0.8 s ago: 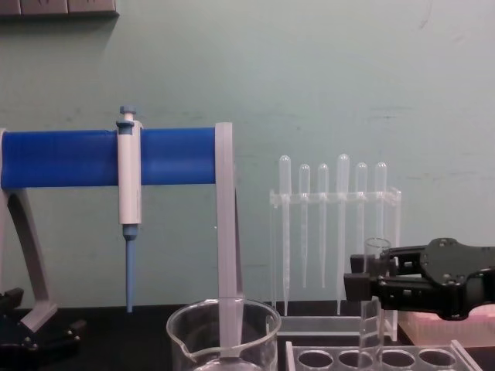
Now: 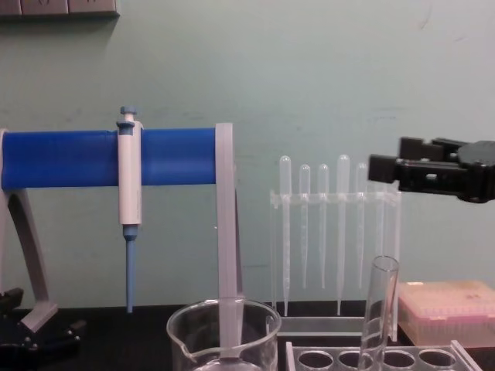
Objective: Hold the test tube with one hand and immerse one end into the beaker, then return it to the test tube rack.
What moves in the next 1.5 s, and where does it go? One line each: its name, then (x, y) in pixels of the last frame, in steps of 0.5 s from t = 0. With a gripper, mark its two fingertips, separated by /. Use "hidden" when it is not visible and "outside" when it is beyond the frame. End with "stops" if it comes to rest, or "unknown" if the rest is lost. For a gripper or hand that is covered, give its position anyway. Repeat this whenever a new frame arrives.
robot's right gripper: (374, 172)/(403, 150) (454, 230)/outside (459, 264)/outside (460, 264)/outside

